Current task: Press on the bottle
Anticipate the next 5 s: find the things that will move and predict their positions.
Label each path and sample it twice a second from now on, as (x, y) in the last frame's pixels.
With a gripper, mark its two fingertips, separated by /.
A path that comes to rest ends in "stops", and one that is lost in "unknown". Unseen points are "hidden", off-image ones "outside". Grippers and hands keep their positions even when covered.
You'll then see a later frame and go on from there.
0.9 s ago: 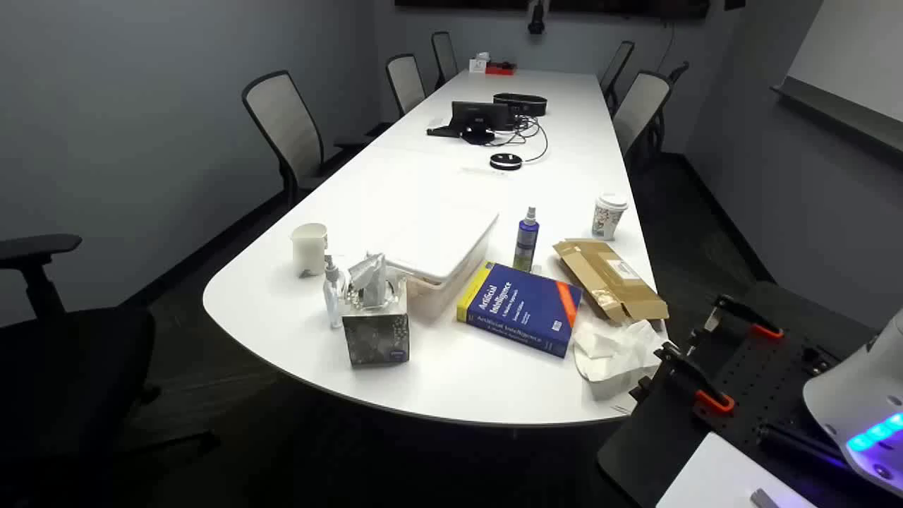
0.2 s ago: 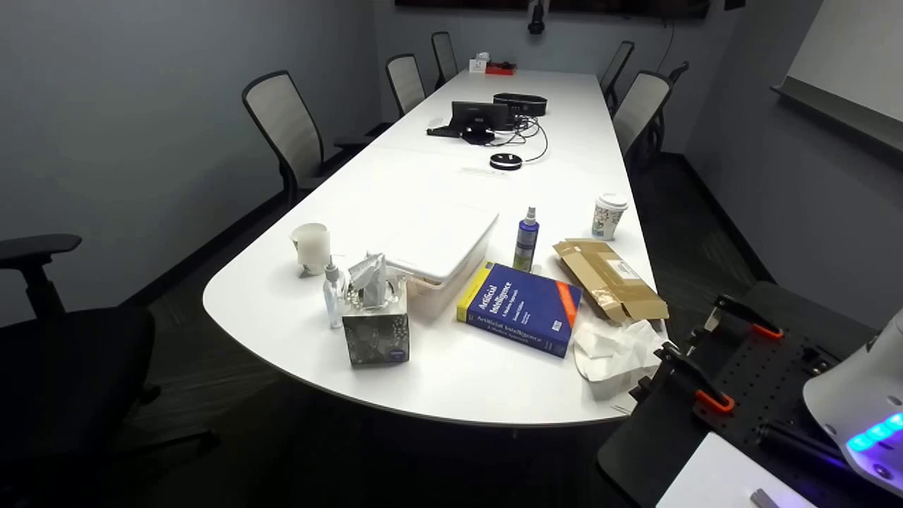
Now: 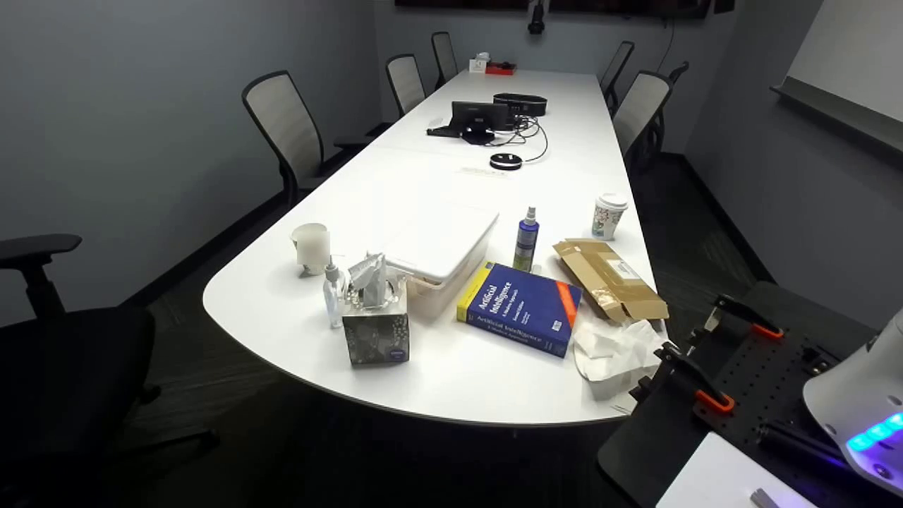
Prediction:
gripper: (717, 13)/(685, 9) (617, 47)/(575, 32) (547, 88)/(503, 75) (542, 113)/(499, 101) (557, 131)/(517, 121) (545, 153)/(524, 148) (532, 162)/(531, 162) (534, 173)/(534, 173) (535, 186)/(534, 186) (536, 199)/(535, 198) (535, 204)/(534, 204)

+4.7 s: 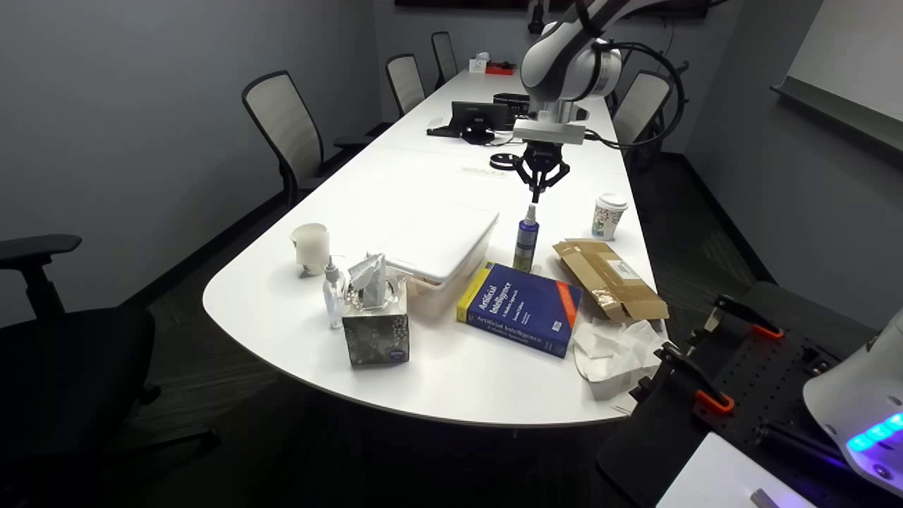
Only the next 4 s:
gripper: (535, 201)/(535, 201) (534, 206)/(534, 206) (533, 206)/(532, 206) (533, 207)/(533, 206) (534, 210)/(534, 210) (533, 212)/(533, 212) (531, 197)/(531, 197) (530, 170)/(525, 169) (550, 131)/(522, 123)

